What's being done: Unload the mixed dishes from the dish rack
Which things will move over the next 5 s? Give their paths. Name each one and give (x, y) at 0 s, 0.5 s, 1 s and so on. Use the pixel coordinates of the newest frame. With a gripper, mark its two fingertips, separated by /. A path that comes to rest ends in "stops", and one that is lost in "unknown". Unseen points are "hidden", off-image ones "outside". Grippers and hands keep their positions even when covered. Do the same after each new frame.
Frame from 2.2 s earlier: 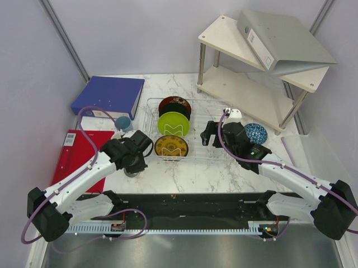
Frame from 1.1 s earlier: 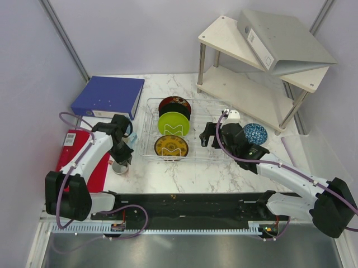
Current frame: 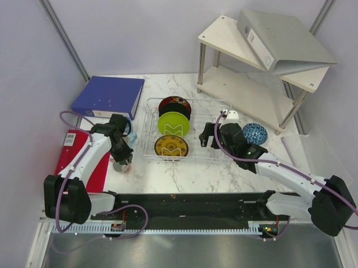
robot's left gripper: (128, 164)/(129, 163) (126, 166)/(128, 165) (127, 166)/(129, 165) (127, 166)/(129, 165) (126, 167)/(127, 166) (124, 166)/(126, 165) (122, 161)/(124, 160) (121, 132)/(128, 128) (150, 137)/(169, 136) (149, 134)/(168, 134) (142, 137)/(161, 139)
robot's right gripper: (200, 136)/(218, 136) (200, 137)/(217, 137) (200, 138)/(217, 137) (199, 138)/(217, 138) (199, 138)/(216, 137) (199, 139)/(216, 138) (199, 139)/(216, 138) (198, 139)/(215, 138) (194, 132)/(211, 129) (189, 135)/(206, 129) (183, 143)/(189, 139)

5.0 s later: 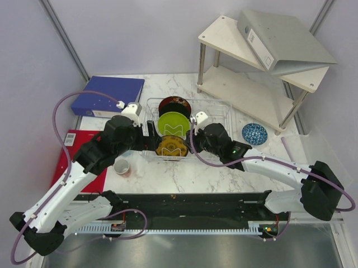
yellow patterned plate: (171, 147) (171, 147) (171, 145) (175, 137) (194, 124) (203, 128) (213, 133) (201, 140) (197, 142) (191, 149) (182, 169)
robot's left gripper: (142, 137)/(161, 139) (143, 140)/(162, 142) (144, 141)/(162, 144) (144, 141)/(162, 144) (144, 137)/(163, 138) (159, 132)/(172, 133) (167, 132)/(180, 135) (178, 134)/(187, 136) (182, 136)/(182, 136) (176, 143)/(176, 143) (168, 162)/(168, 162)
robot's right gripper: (183, 142)/(190, 137) (182, 145)/(186, 141) (183, 143)/(183, 143) (188, 136)/(188, 136) (209, 128)/(209, 128) (217, 132)/(217, 132) (226, 144)/(226, 144) (215, 146)/(215, 146) (212, 147)/(212, 147) (207, 139)/(226, 142) (212, 132)/(231, 134)

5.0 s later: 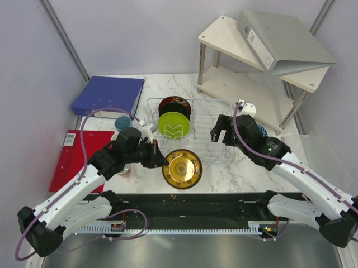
yellow patterned plate: (182, 169) (179, 180) stops
lime green plate: (173, 124) (173, 124) (173, 124) (173, 123) (173, 123) (173, 123) (173, 123) (173, 123) (174, 120) (176, 115) (182, 104)
robot's left gripper: (168, 162)/(168, 162) (165, 177)/(165, 177) (166, 173)/(166, 173) (162, 172)/(169, 172) (156, 168)/(166, 167) (153, 149)/(162, 148) (151, 149)/(161, 148) (151, 150)/(161, 150) (152, 151)/(161, 151) (153, 151)/(162, 151) (151, 148)/(161, 147)
robot's right gripper: (212, 132)/(231, 134) (215, 125)/(234, 129) (211, 127)/(230, 130) (210, 129)/(229, 130) (206, 129)/(224, 130) (186, 126)/(201, 123) (183, 117)/(188, 115) (184, 117)/(188, 115) (186, 117)/(188, 116) (190, 112)/(191, 112) (199, 103)/(200, 103)

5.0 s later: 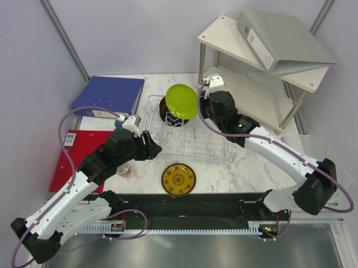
lime green plate: (182, 102) (183, 127) (182, 132) (184, 139) (195, 154) (206, 170) (213, 179) (212, 178) (211, 178) (214, 182) (216, 182)
robot's left gripper: (151, 148)/(161, 148) (149, 137)/(164, 136) (164, 134)/(171, 135) (167, 135)/(167, 135) (180, 146)/(180, 146) (200, 167)/(200, 167) (206, 170)/(206, 170) (206, 169)/(206, 169) (200, 167)/(200, 167) (204, 173)/(204, 173) (202, 174)/(207, 176)
robot's right gripper: (199, 103)/(199, 103) (200, 128)/(201, 128) (198, 137)/(199, 137) (199, 137)/(200, 136) (211, 124)/(229, 125) (223, 114)/(242, 116) (223, 117)/(243, 118) (223, 120)/(243, 121) (222, 124)/(241, 125) (222, 128)/(241, 129) (221, 128)/(240, 129)

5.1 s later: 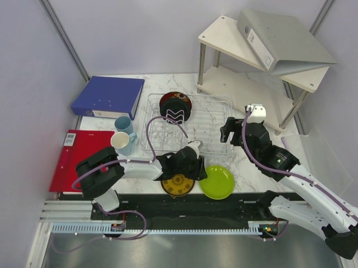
black plate: (175, 111) (175, 111) (175, 111) (175, 110) (175, 110) (174, 108) (173, 104) (180, 96) (185, 100) (188, 114) (189, 125)
robot's left gripper: (200, 174)/(207, 176) (195, 165)/(203, 167) (173, 142)/(181, 144) (154, 146)/(162, 147) (149, 147)/(158, 147) (150, 148)/(159, 149) (150, 149)/(159, 150) (149, 149)/(158, 149) (147, 142)/(164, 143) (156, 124)/(172, 123) (172, 122)/(181, 123)
robot's right gripper: (221, 128)/(240, 129) (221, 127)/(239, 128) (198, 123)/(215, 121) (184, 106)/(198, 102) (185, 105)/(194, 102) (186, 104)/(188, 103) (187, 103)/(187, 103) (195, 98)/(195, 98) (202, 102)/(202, 102) (207, 118)/(207, 118) (206, 128)/(206, 128)

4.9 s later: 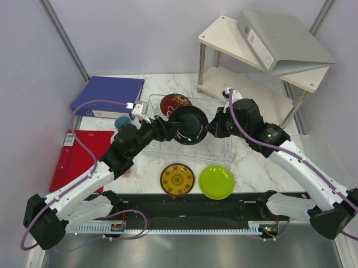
black plate: (189, 125) (190, 125) (197, 138) (209, 180) (213, 187) (219, 184) (220, 182) (217, 182) stops
robot's left gripper: (169, 121)/(180, 123) (176, 123)/(176, 123) (184, 133)/(184, 133) (199, 174)/(199, 174) (202, 178)/(202, 178) (210, 174)/(210, 174) (212, 173)/(212, 173) (203, 173)/(203, 173) (204, 173)/(204, 173) (202, 173)/(209, 177) (195, 170)/(204, 173)
robot's right gripper: (207, 128)/(207, 128) (209, 128)/(209, 128) (219, 118)/(239, 120) (230, 113)/(251, 117) (229, 115)/(250, 119) (228, 118)/(249, 122) (227, 119)/(248, 122) (227, 121)/(248, 124) stops

